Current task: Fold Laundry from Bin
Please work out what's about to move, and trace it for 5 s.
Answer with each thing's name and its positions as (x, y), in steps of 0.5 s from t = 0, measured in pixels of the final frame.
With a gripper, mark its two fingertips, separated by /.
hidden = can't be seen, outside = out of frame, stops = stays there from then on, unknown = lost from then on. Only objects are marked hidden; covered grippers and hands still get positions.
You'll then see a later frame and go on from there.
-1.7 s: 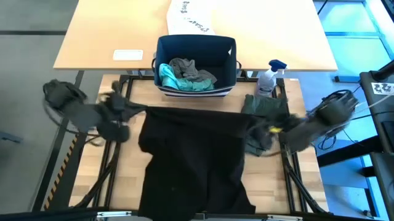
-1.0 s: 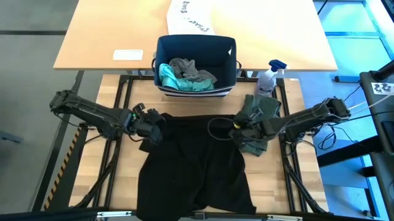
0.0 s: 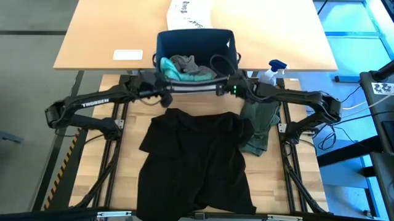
navy and white striped laundry bin: (196, 61) (196, 54) (195, 47) stops
robot's left gripper: (171, 85)/(174, 89) (165, 64)/(169, 67) (164, 83)/(167, 87) (161, 118)/(163, 122) (159, 132)/(162, 136) (149, 129)/(153, 132) (147, 128)/(147, 129) (133, 101)/(133, 102) (129, 99)/(131, 102) (165, 130)/(165, 135) (161, 101)/(163, 105)
robot's right gripper: (222, 81)/(228, 80) (224, 65)/(230, 65) (221, 92)/(225, 88) (234, 127)/(236, 121) (244, 130)/(246, 124) (235, 129)/(238, 123) (234, 131)/(237, 125) (238, 128)/(240, 121) (233, 131)/(235, 124) (224, 142)/(224, 135) (226, 106)/(230, 100)

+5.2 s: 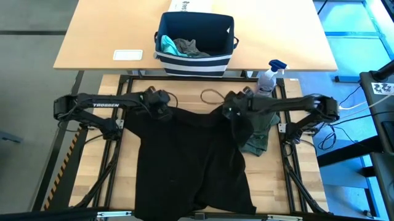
black t-shirt: (188, 155) (188, 155) (187, 152) (187, 150) (187, 149) stops
robot's left gripper: (166, 102)/(169, 106) (168, 126)/(169, 130) (164, 91)/(167, 94) (172, 101)/(174, 104) (162, 125)/(163, 128) (162, 125)/(163, 128) (160, 114)/(162, 117) (152, 118)/(155, 121) (156, 118)/(159, 120) (157, 117)/(159, 120) (160, 117)/(163, 120)
robot's right gripper: (228, 101)/(233, 96) (219, 131)/(220, 124) (232, 96)/(237, 92) (213, 115)/(216, 110) (215, 111)/(218, 107) (228, 91)/(233, 88) (233, 119)/(234, 112) (258, 111)/(259, 104) (227, 112)/(229, 106) (251, 113)/(253, 107) (239, 110)/(242, 104)

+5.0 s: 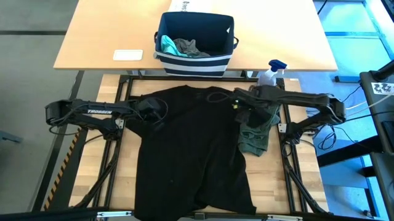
black t-shirt: (189, 147) (190, 146) (188, 141) (188, 140) (187, 139) (187, 138) (187, 138) (187, 138) (187, 137) (189, 134) (191, 132)
robot's left gripper: (160, 117)/(163, 120) (156, 109)/(159, 111) (141, 100)/(145, 101) (149, 94)/(153, 96) (167, 125)/(167, 128) (168, 156)/(169, 159) (170, 192)/(170, 198) (175, 203)/(174, 210) (170, 196)/(170, 198) (163, 177)/(163, 177) (166, 151)/(166, 152)
robot's right gripper: (239, 110)/(242, 104) (221, 114)/(225, 109) (220, 107)/(224, 102) (215, 103)/(218, 98) (230, 164)/(231, 157) (255, 190)/(254, 183) (252, 198)/(251, 191) (251, 198)/(250, 190) (248, 195)/(248, 188) (244, 190)/(244, 189) (241, 192)/(242, 187)

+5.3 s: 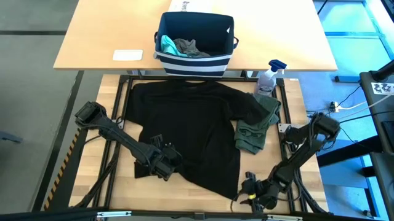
black t-shirt: (191, 130) (191, 127) (191, 124) (191, 121) stops
robot's left gripper: (168, 154)/(168, 154) (168, 155)/(168, 155) (169, 153)/(169, 153) (169, 135)/(169, 135) (169, 136)/(171, 141) (179, 157)/(180, 163) (175, 152)/(175, 158) (171, 141)/(173, 146) (158, 127)/(161, 131) (168, 128)/(170, 132) (173, 133)/(174, 138)
robot's right gripper: (239, 203)/(238, 193) (232, 193)/(232, 190) (240, 175)/(240, 175) (245, 140)/(246, 140) (240, 148)/(244, 142) (220, 161)/(221, 154) (213, 131)/(217, 126) (214, 150)/(217, 145) (215, 153)/(218, 147) (203, 152)/(203, 145) (206, 109)/(209, 105)

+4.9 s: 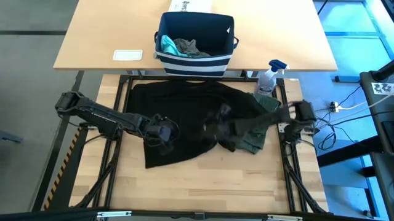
robot's left gripper: (172, 133)/(174, 138) (177, 134)/(177, 140) (174, 130)/(172, 136) (175, 132)/(175, 132) (174, 125)/(174, 125) (175, 125)/(175, 125) (174, 125)/(174, 126) (173, 125)/(173, 125) (170, 136)/(170, 136) (170, 136)/(170, 136) (169, 139)/(169, 139)
robot's right gripper: (206, 114)/(209, 109) (197, 126)/(199, 122) (201, 132)/(203, 128) (206, 138)/(207, 133) (198, 141)/(200, 134) (193, 143)/(195, 133) (194, 136)/(195, 129) (197, 132)/(197, 131) (207, 137)/(207, 137) (202, 137)/(205, 128) (203, 125)/(204, 122)

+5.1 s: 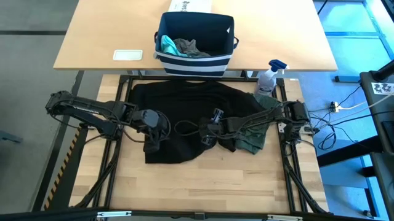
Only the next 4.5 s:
black t-shirt: (190, 119) (190, 124) (191, 129) (192, 138) (192, 142) stops
robot's left gripper: (168, 139)/(168, 139) (158, 136)/(158, 137) (156, 166)/(156, 166) (156, 205)/(156, 205) (151, 208)/(151, 212) (129, 186)/(130, 191) (132, 172)/(135, 179) (137, 180)/(135, 189) (141, 208)/(140, 211) (142, 201)/(142, 205)
robot's right gripper: (204, 123)/(204, 123) (209, 130)/(209, 130) (225, 172)/(225, 171) (236, 203)/(236, 202) (238, 207)/(237, 201) (236, 207)/(236, 199) stops

